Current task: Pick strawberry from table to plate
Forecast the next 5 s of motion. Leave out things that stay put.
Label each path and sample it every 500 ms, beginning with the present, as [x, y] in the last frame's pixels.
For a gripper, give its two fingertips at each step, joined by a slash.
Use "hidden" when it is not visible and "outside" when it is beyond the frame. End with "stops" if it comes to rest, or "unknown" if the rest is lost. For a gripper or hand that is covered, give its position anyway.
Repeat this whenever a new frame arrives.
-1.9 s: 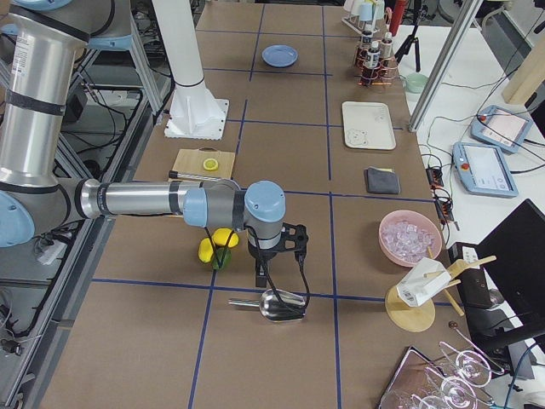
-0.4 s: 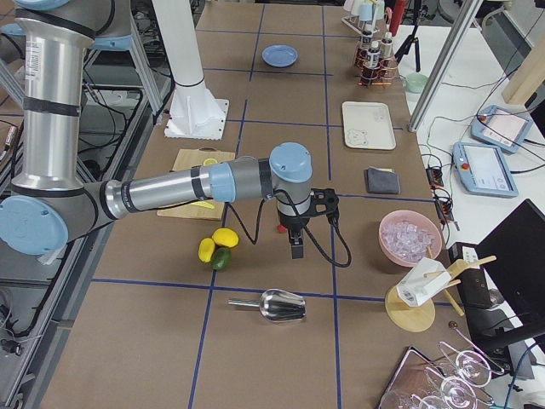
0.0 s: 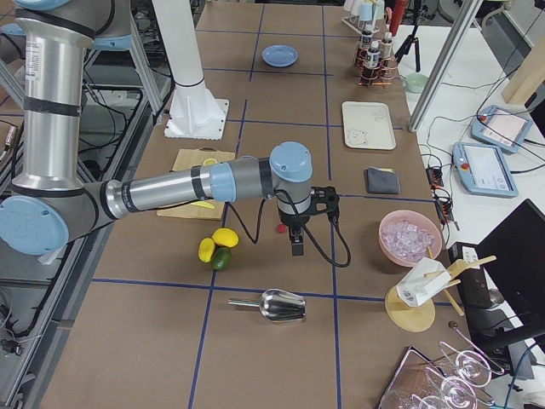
blue plate: [279, 55] [279, 55] [279, 55] [279, 55] [280, 56] [280, 57] [289, 73] [297, 93] [290, 108] [284, 120] [284, 120]
robot's left gripper: outside [313, 18]/[304, 23] [299, 35]/[291, 40] [290, 45]/[286, 47] [285, 50]/[283, 51] [285, 51]/[285, 51] [299, 57]/[298, 57] [297, 91]/[297, 91] [287, 109]/[287, 109] [287, 109]/[287, 110] [289, 105]/[289, 109]
robot's right gripper: [295, 224]/[298, 252] [293, 227]/[296, 256] [289, 231]/[291, 259] [288, 231]/[290, 260] [287, 232]/[289, 260] [287, 231]/[289, 260] [290, 228]/[293, 257] [295, 223]/[302, 251] stops

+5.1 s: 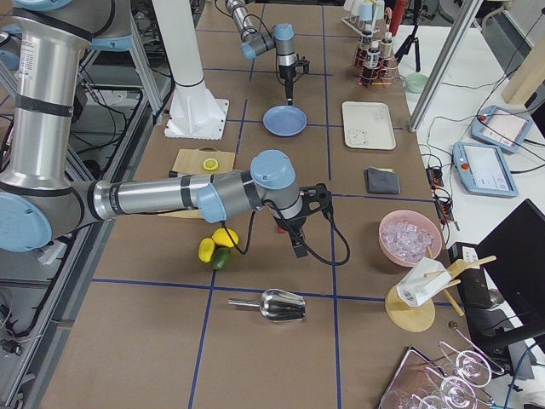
red strawberry: [281, 228] [281, 228] [281, 228] [281, 228] [281, 228] [281, 228] [281, 228] [281, 228] [280, 226] [284, 189] [289, 144]
robot's left gripper: [293, 99]/[292, 105] [322, 48]/[315, 57] outside/[328, 3] outside stops
robot's right gripper: [296, 224]/[303, 252] [300, 216]/[309, 243] [300, 210]/[311, 235] [299, 203]/[309, 228] [293, 192]/[300, 214] [292, 205]/[297, 226] [287, 214]/[292, 234] [283, 215]/[288, 233] [284, 223]/[286, 230] [290, 189]/[292, 195] [295, 135]/[296, 140]

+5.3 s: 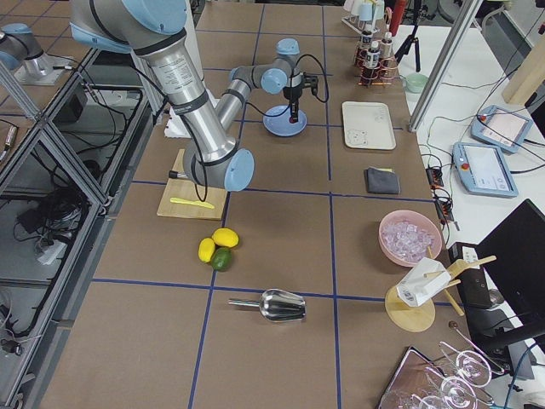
robot's right gripper: [296, 119]/[296, 124] [291, 118]/[290, 122] [288, 120]/[287, 124] [290, 121]/[289, 125] [289, 111]/[287, 121] [301, 104]/[301, 116] [330, 139]/[336, 153] [327, 209]/[334, 229] [298, 249]/[303, 276] [284, 254]/[287, 284] [282, 255]/[285, 285]

